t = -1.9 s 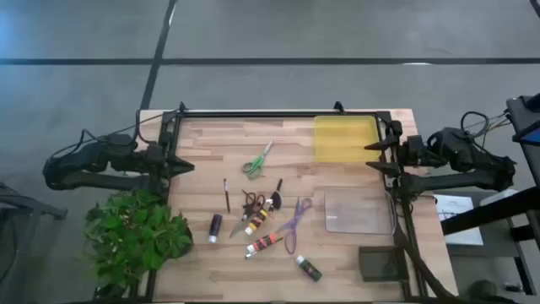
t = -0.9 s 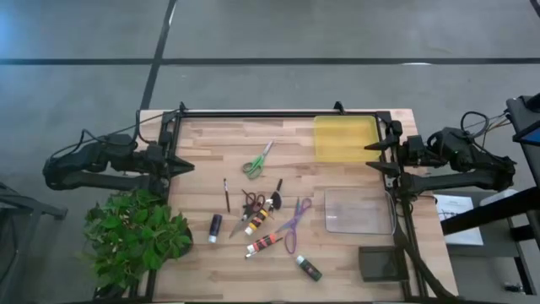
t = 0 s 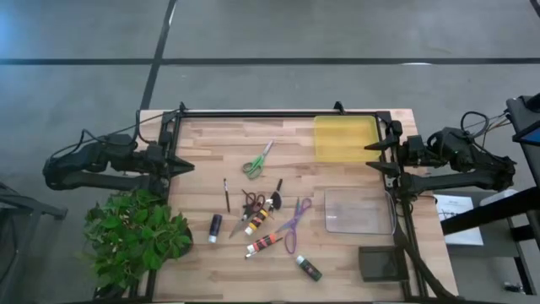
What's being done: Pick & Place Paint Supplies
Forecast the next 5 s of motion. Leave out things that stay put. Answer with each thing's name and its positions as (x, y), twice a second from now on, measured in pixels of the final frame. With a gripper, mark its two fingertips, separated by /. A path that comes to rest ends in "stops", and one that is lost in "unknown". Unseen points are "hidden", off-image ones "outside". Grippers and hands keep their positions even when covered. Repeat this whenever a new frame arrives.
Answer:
robot's left gripper: (195, 166)/(195, 169) (195, 166)/(195, 169) (195, 166)/(195, 169) (195, 166)/(195, 169) (197, 163)/(197, 166) (201, 157)/(201, 160) (188, 131)/(189, 134) (191, 129)/(192, 132) (190, 127)/(191, 130) (183, 113)/(186, 118) (202, 113)/(209, 126)
robot's right gripper: (363, 164)/(362, 150) (363, 164)/(362, 150) (363, 164)/(362, 150) (364, 163)/(362, 149) (361, 163)/(358, 151) (349, 180)/(344, 168) (332, 179)/(327, 164) (370, 99)/(378, 86) (377, 98)/(387, 84) (359, 104)/(367, 89) (315, 139)/(316, 126)

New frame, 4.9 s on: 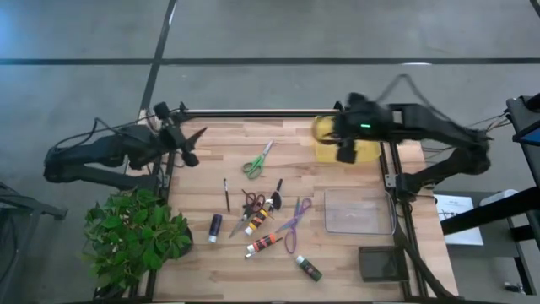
large black fan brush: (262, 207) (262, 207) (262, 207) (262, 204) (261, 201) (267, 187) (295, 185) (321, 185) (336, 193) (352, 202) (357, 209)
robot's left gripper: (200, 114)/(207, 127) (206, 119)/(212, 133) (220, 131)/(225, 145) stops
robot's right gripper: (326, 135)/(328, 122) (295, 167)/(293, 156) (285, 192)/(281, 182) (276, 201)/(273, 191) (273, 202)/(270, 194) (270, 187)/(270, 187) (303, 176)/(303, 176) (337, 187)/(337, 187) (363, 204)/(363, 204) (367, 206)/(368, 205) (365, 206)/(369, 197)

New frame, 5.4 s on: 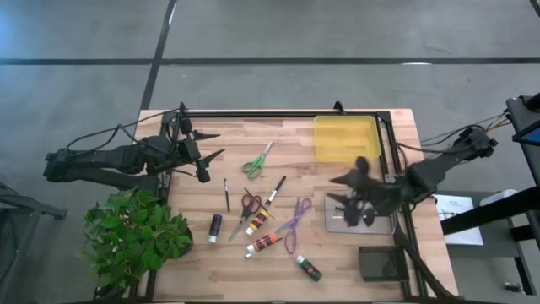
robot's right gripper: (322, 194)/(326, 182) (282, 209)/(284, 198) (274, 220)/(276, 210) (272, 222)/(276, 213) (272, 221)/(276, 211) (273, 216)/(275, 211) (274, 215)/(274, 214) (274, 217)/(274, 216) (275, 216)/(275, 216) (281, 207)/(281, 207) (278, 212)/(278, 212)

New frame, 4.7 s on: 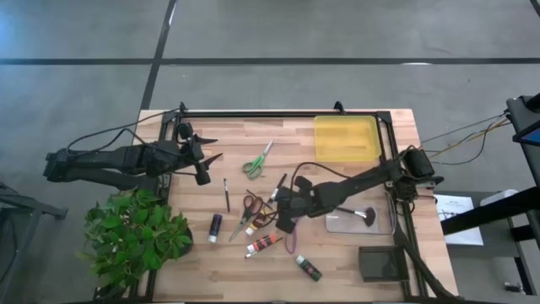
thin brown paintbrush: (262, 203) (262, 203) (262, 203) (262, 203) (261, 203) (262, 203) (266, 201) (272, 192) (297, 184) (323, 192) (344, 201)
robot's right gripper: (282, 203)/(282, 203) (279, 215)/(279, 214) (276, 222)/(279, 213) (276, 218)/(279, 209) (277, 213)/(278, 212) (279, 212)/(279, 211) (280, 205)/(280, 205) (285, 197)/(285, 197) (313, 193)/(313, 193) (347, 205)/(347, 205) (367, 212)/(367, 212)

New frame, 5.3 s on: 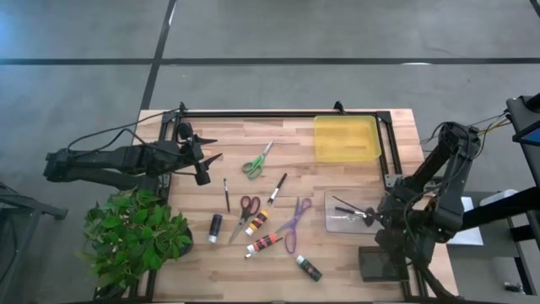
thin brown paintbrush: (352, 206) (353, 206) (355, 207) (350, 220) (349, 221) stops
robot's left gripper: (218, 141)/(222, 153) (218, 141)/(222, 153) (218, 141)/(222, 153) (218, 141)/(222, 153) (218, 142)/(222, 155) (216, 145)/(220, 157) (223, 142)/(231, 149) (224, 160)/(233, 165) (218, 173)/(228, 176) stops
robot's right gripper: (373, 216)/(373, 216) (374, 217)/(374, 217) (377, 216)/(377, 215) (366, 214)/(371, 205) (301, 196)/(305, 185) (272, 181)/(276, 172) (293, 188)/(297, 178) (315, 204)/(318, 194) (319, 214)/(321, 203) stops

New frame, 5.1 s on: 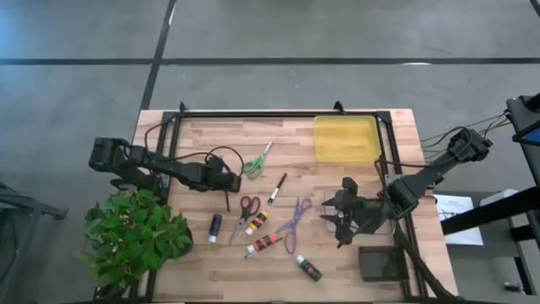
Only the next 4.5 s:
small black paintbrush: (227, 195) (241, 192) (254, 190) (266, 188) (268, 189) (269, 189) (270, 189) (270, 190) (301, 199) (337, 213)
robot's left gripper: (220, 178)/(228, 180) (227, 180)/(228, 180) (255, 176)/(255, 176) (276, 171)/(276, 171) (279, 174)/(279, 174) (279, 176)/(279, 176) (279, 176)/(279, 176) (279, 174)/(279, 182) (272, 165)/(272, 184) (264, 164)/(264, 183)
robot's right gripper: (320, 216)/(322, 205) (320, 216)/(322, 205) (319, 211)/(321, 201) (306, 211)/(307, 199) (283, 200)/(283, 189) (265, 195)/(265, 185) (264, 188)/(264, 187) (265, 190)/(265, 189) (289, 195)/(289, 194) (337, 202)/(338, 201)

